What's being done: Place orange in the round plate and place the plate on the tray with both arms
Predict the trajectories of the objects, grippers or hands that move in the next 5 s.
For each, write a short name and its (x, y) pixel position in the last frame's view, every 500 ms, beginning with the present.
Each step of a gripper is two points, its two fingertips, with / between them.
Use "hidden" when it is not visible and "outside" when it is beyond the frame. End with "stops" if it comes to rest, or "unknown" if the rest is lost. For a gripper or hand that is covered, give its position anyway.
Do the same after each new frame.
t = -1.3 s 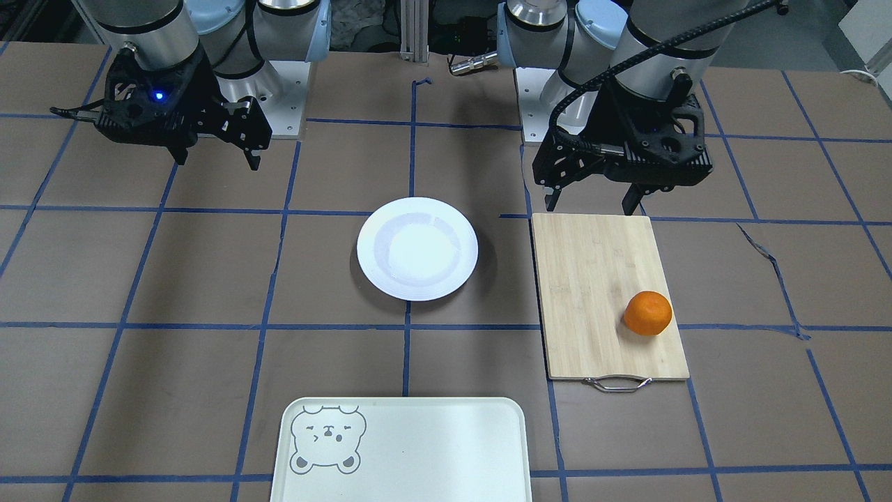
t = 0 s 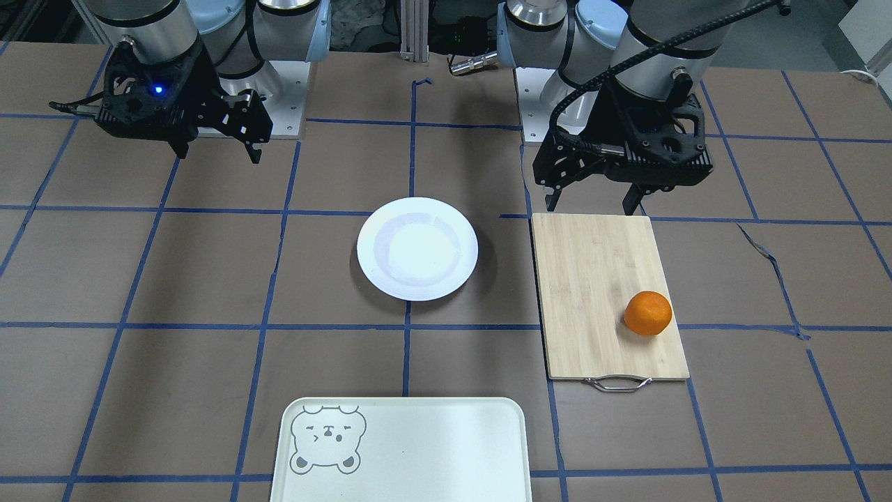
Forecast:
orange: (647, 312) (647, 312) (647, 312) (647, 312) (647, 312) (647, 312) (645, 314) (643, 316) (612, 304) (540, 272) (467, 241)
robot's left gripper: (623, 210)/(552, 206) (623, 218)/(553, 214) (623, 220)/(553, 216) (644, 253)/(576, 251) (668, 311)/(606, 312) (692, 304)/(637, 307) (676, 307)/(629, 306) (666, 316)/(625, 315) (661, 313)/(622, 312) (612, 287)/(573, 293) (488, 236)/(447, 242)

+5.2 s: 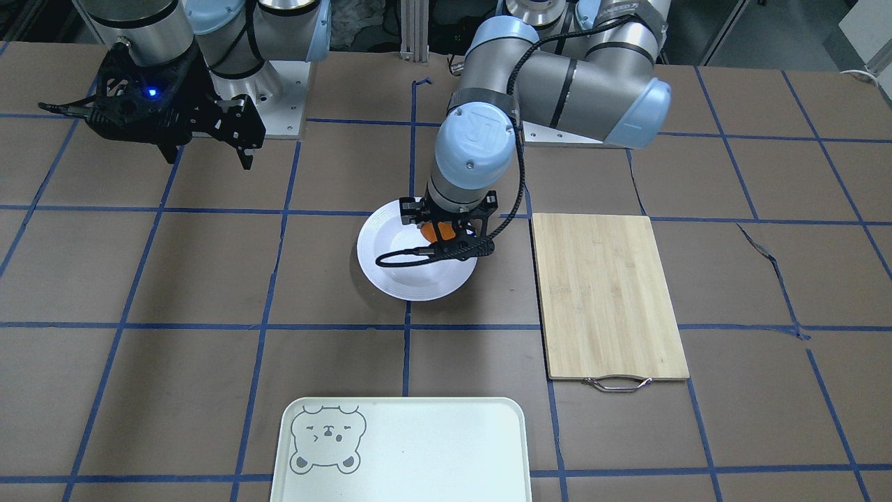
orange: (438, 229) (430, 231) (423, 233) stops
robot's left gripper: (462, 219)/(422, 223) (441, 226)/(404, 228) (445, 229)/(398, 231) (495, 225)/(440, 230) (612, 208)/(545, 210) (644, 208)/(577, 210) stops
robot's right gripper: (247, 167)/(179, 161) (245, 174)/(178, 167) (244, 177)/(178, 170) (251, 206)/(186, 200) (302, 256)/(248, 256) (353, 279)/(310, 284) (379, 283)/(340, 292) (398, 276)/(361, 286) (400, 273)/(369, 281) (399, 269)/(367, 277) (400, 267)/(380, 272)

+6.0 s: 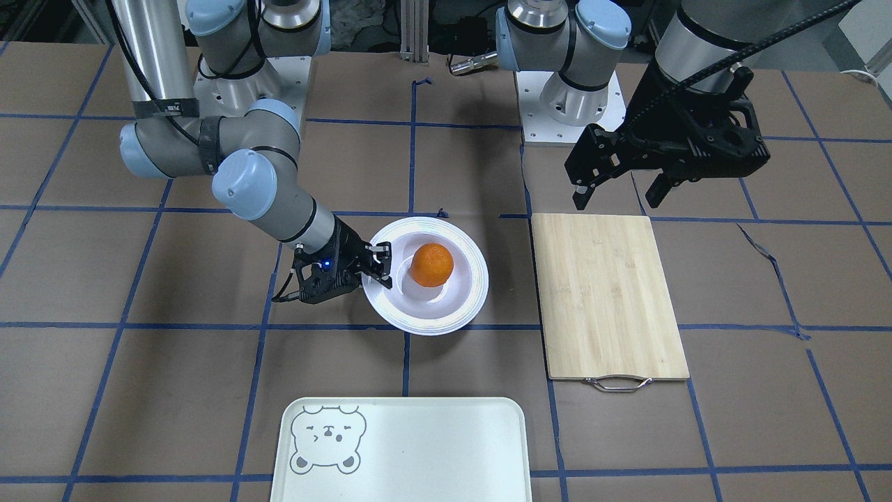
orange: (431, 264) (418, 298) (405, 333) (400, 404) (399, 448) (399, 469) stops
white round plate: (425, 275) (411, 312) (398, 349) (395, 414) (396, 453) (396, 472) stops
robot's right gripper: (391, 285)/(387, 286) (382, 307)/(379, 309) (357, 348)/(354, 349) (352, 424)/(348, 424) (355, 475)/(352, 475) (355, 482)/(353, 482) (347, 488)/(330, 487) (338, 483)/(291, 480) (305, 425)/(249, 419) (258, 298)/(194, 289) (241, 215)/(174, 206)

